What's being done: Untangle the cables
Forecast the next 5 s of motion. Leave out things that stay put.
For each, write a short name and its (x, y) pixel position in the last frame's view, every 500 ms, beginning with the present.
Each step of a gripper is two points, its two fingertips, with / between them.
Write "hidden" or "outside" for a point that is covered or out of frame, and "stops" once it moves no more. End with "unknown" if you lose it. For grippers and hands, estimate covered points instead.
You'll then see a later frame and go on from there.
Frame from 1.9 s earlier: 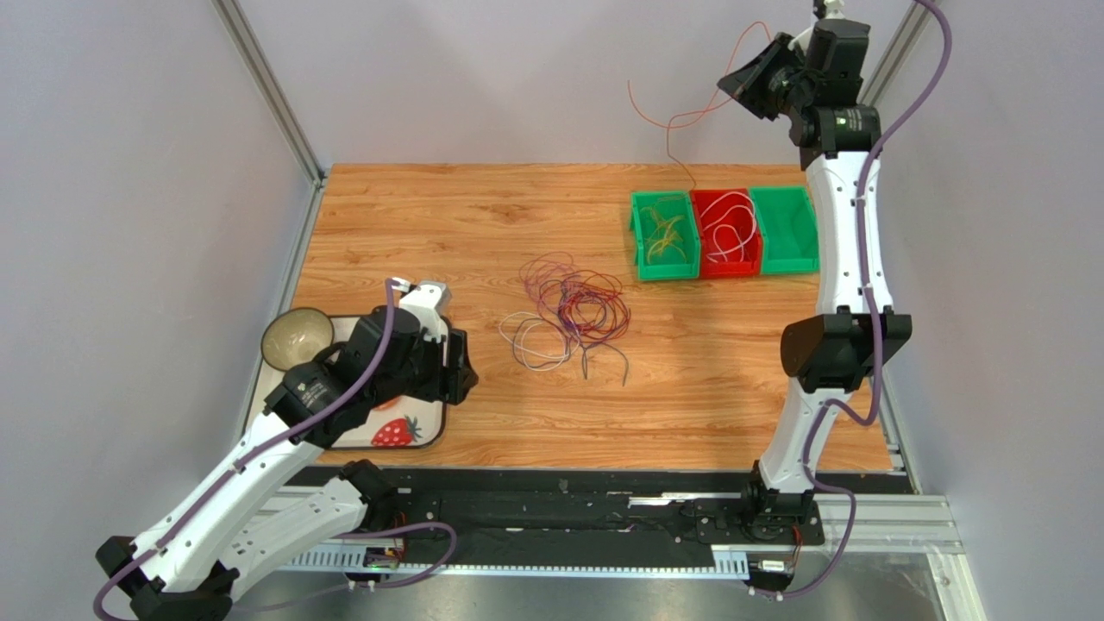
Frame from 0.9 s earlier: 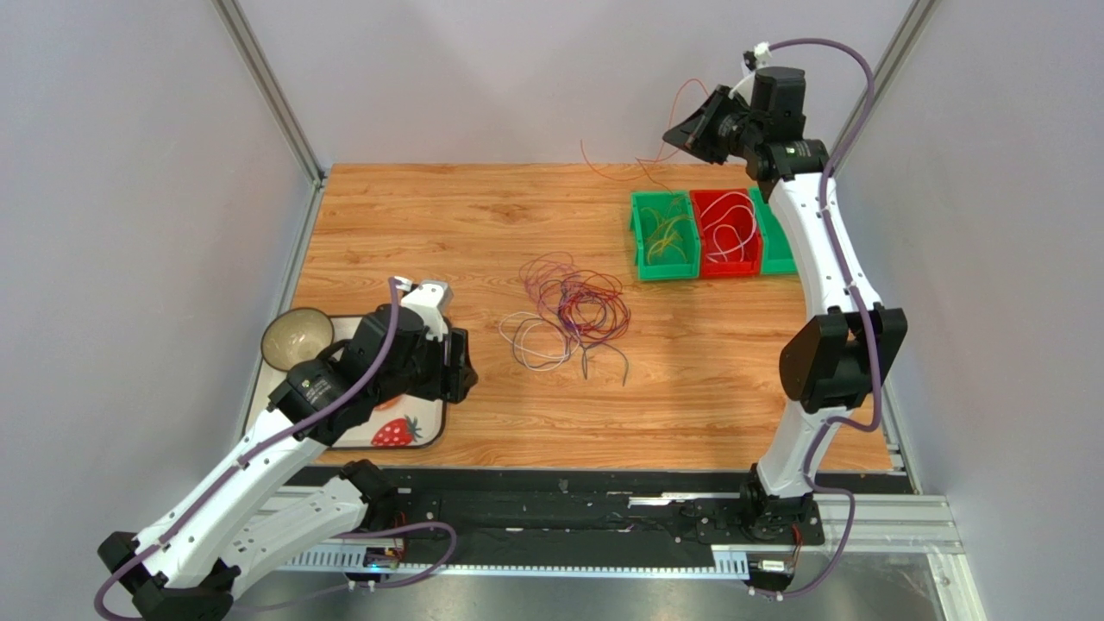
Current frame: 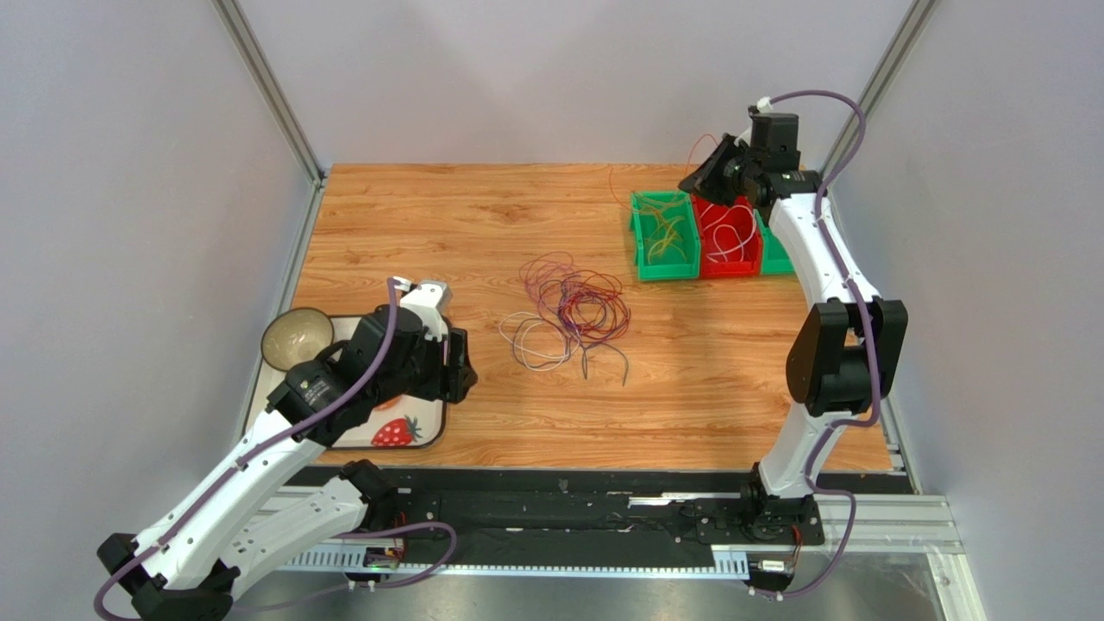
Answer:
orange cable: (662, 193) (669, 212) (664, 221) (660, 228) stops
robot's right gripper: (683, 184)/(683, 184) (697, 199)/(697, 199) (709, 214)/(709, 214) (715, 210)/(715, 210) (731, 208)/(731, 208) (688, 221)/(688, 221) (673, 236)/(673, 236) (670, 234)/(671, 234) (668, 204)/(689, 206) (669, 196)/(691, 199) (671, 222)/(699, 226)

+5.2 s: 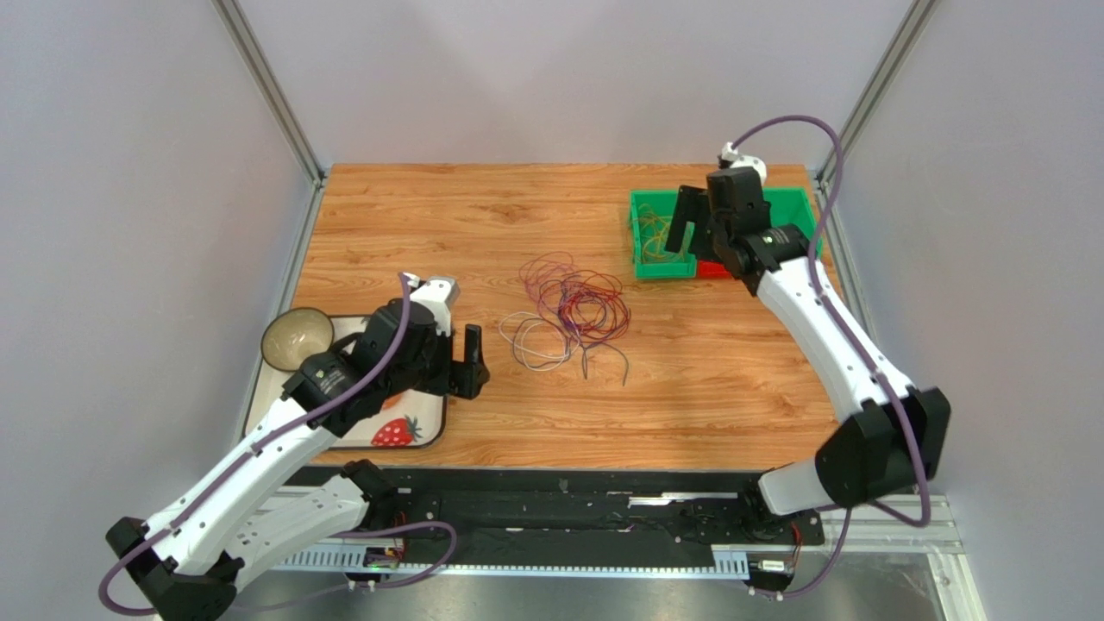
white cable: (536, 342) (536, 342) (536, 342) (536, 342) (536, 342) (539, 342) (533, 311) (541, 292) (573, 311) (589, 322) (596, 324)
robot's left gripper: (442, 366)/(486, 375) (490, 356)/(528, 361) (519, 314)/(557, 316) (477, 315)/(512, 307) (483, 333)/(509, 326) (502, 334)/(502, 334) (500, 289)/(500, 289) (511, 210)/(511, 210) (555, 272)/(555, 272) (573, 280)/(573, 280) (579, 282)/(579, 282)
robot's right gripper: (676, 239)/(725, 248) (688, 287)/(735, 301) (667, 329)/(708, 344) (658, 333)/(697, 346) (656, 335)/(694, 347) (656, 336)/(695, 347) (655, 336)/(694, 348) (654, 336)/(693, 347) (657, 327)/(692, 326) (644, 320)/(668, 305) (626, 322)/(643, 303)

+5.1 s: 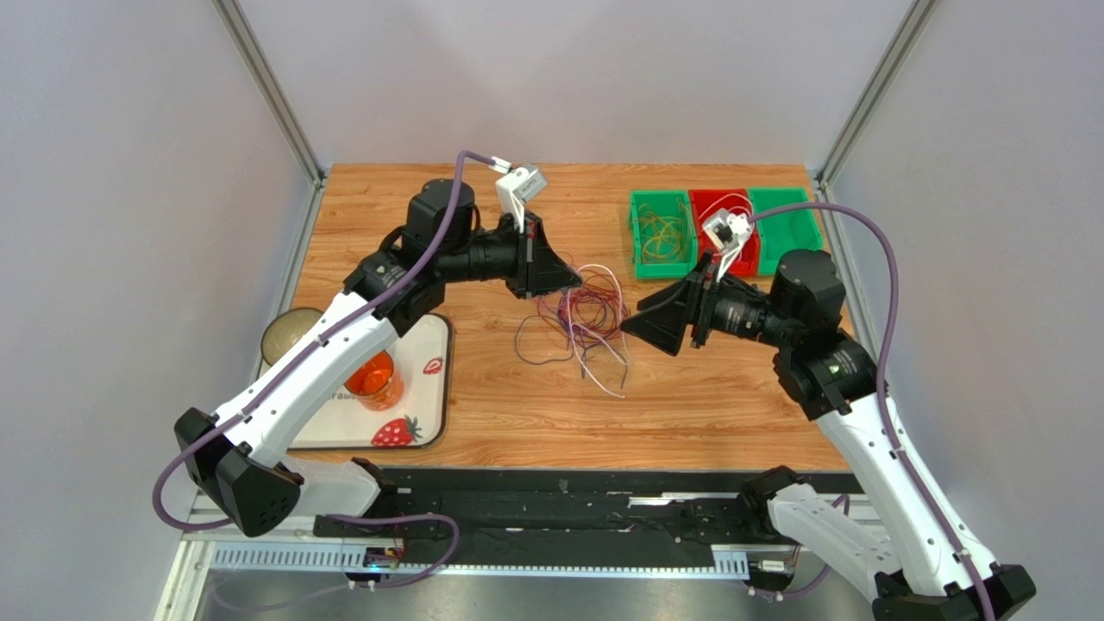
white cable: (597, 324) (598, 323) (619, 287) (642, 233) (679, 222) (723, 212) (731, 209) (730, 211) (731, 218) (728, 224) (726, 229)
robot's left gripper: (581, 281)/(581, 281) (585, 280)/(585, 280) (572, 275)/(590, 288) (497, 326)/(523, 340) (448, 370)/(477, 383) stops
robot's right gripper: (620, 323)/(636, 305) (610, 319)/(614, 314) (620, 294)/(620, 294) (651, 231)/(651, 231) (691, 213)/(691, 213) (738, 190)/(738, 190) (746, 179)/(746, 179) (740, 188)/(740, 188) (740, 202)/(740, 202) (727, 217)/(727, 217) (714, 217)/(714, 217)

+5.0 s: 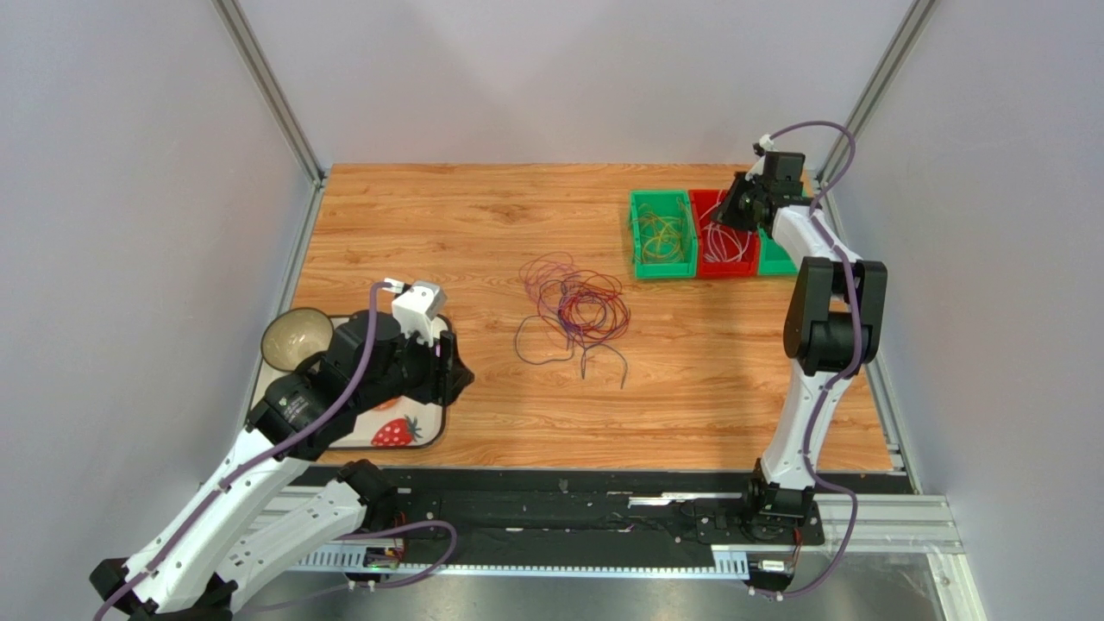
robot's left gripper: (447, 366)/(473, 375) (446, 366)/(471, 376) (447, 366)/(473, 375) (489, 356)/(512, 359) (495, 337)/(518, 339) (503, 298)/(526, 299) (509, 257)/(538, 259) (515, 275)/(544, 280) (519, 282)/(547, 285) (531, 282)/(536, 282) (529, 281)/(529, 281)
robot's right gripper: (714, 218)/(714, 218) (713, 212)/(722, 215) (713, 192)/(725, 196) (662, 272)/(681, 277) (609, 324)/(628, 326) (603, 313)/(623, 315) (611, 350)/(629, 353) stops

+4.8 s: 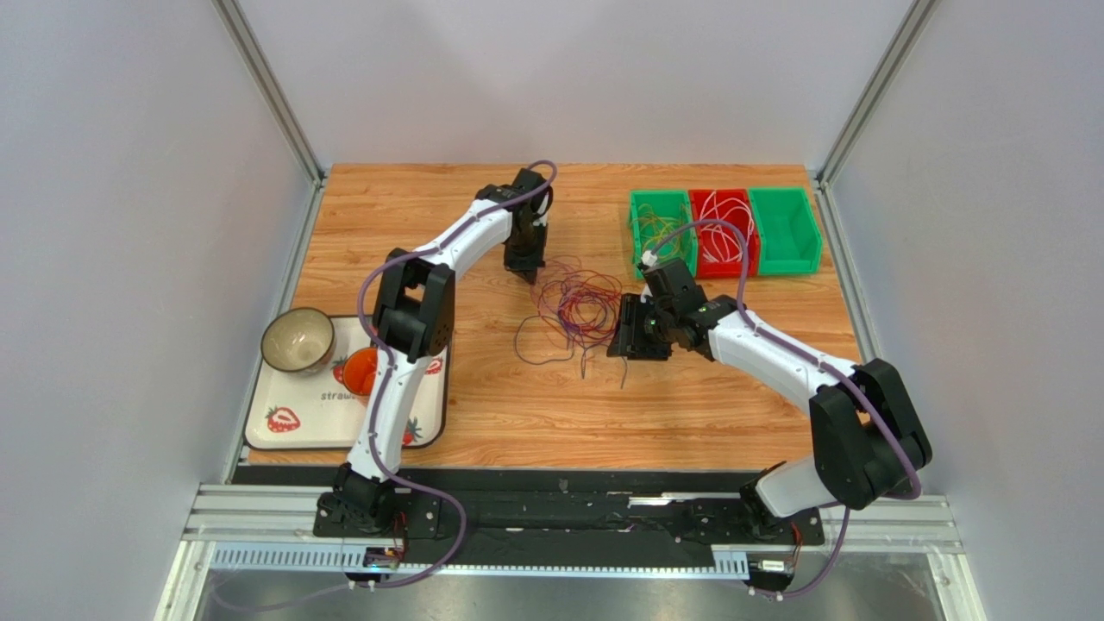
thin pink cable: (557, 285) (543, 278) (525, 257) (516, 296) (523, 373) (521, 390) (521, 390) (521, 390) (517, 390) (505, 390) (511, 362)
robot's left gripper: (533, 282)/(533, 282) (512, 235)/(512, 235) (495, 171)/(495, 171) (495, 178)/(495, 178) (520, 320)/(539, 325) (455, 326)/(487, 328) (377, 346)/(418, 343) stops
robot's right gripper: (608, 353)/(626, 356) (609, 349)/(627, 352) (608, 333)/(627, 335) (609, 318)/(628, 317) (615, 338)/(635, 338) (569, 382)/(596, 376) (511, 386)/(542, 376) (503, 390)/(532, 379) (502, 390)/(526, 379) (513, 387)/(514, 386) (518, 372)/(518, 372)

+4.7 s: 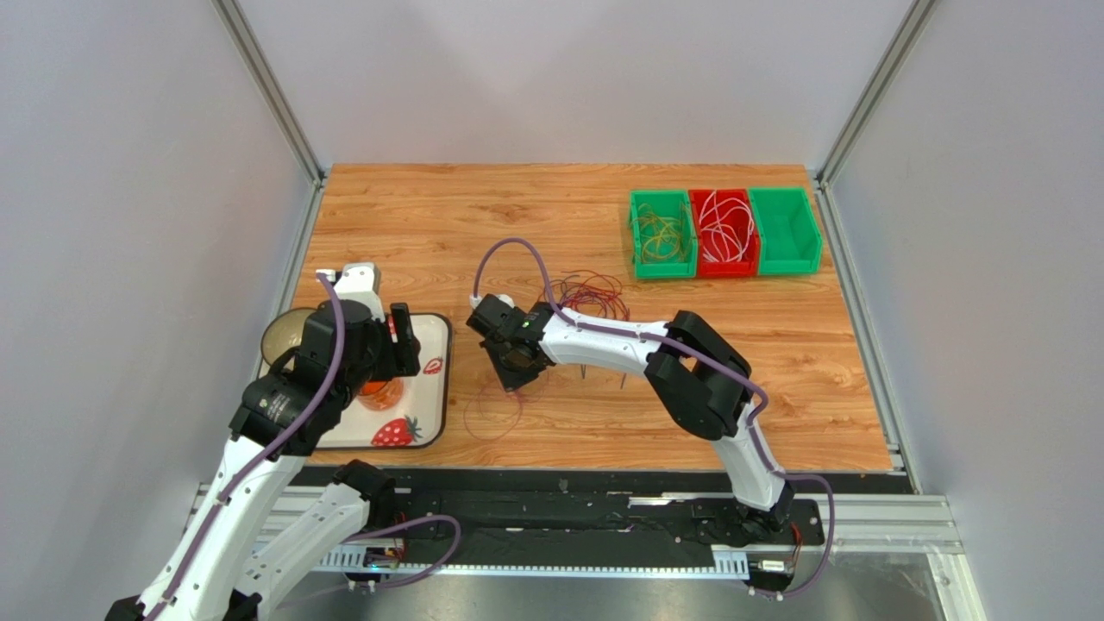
thin pink cable: (499, 390) (522, 337) (541, 277) (606, 167) (739, 81) (722, 154) (741, 144) (768, 109) (793, 73) (828, 59) (801, 85)
robot's left gripper: (376, 346)/(416, 344) (376, 347)/(416, 344) (376, 347)/(416, 344) (376, 347)/(415, 344) (376, 347)/(415, 345) (384, 349)/(422, 347) (391, 352)/(427, 351) (396, 352)/(430, 351) stops
robot's right gripper: (514, 386)/(514, 386) (521, 330)/(521, 330) (557, 255)/(557, 255) (636, 139)/(636, 139) outside (745, 119)/(745, 119) (770, 118)/(770, 118) (835, 81)/(835, 81) (840, 36)/(840, 36) (877, 27)/(877, 27) (846, 51)/(846, 51)

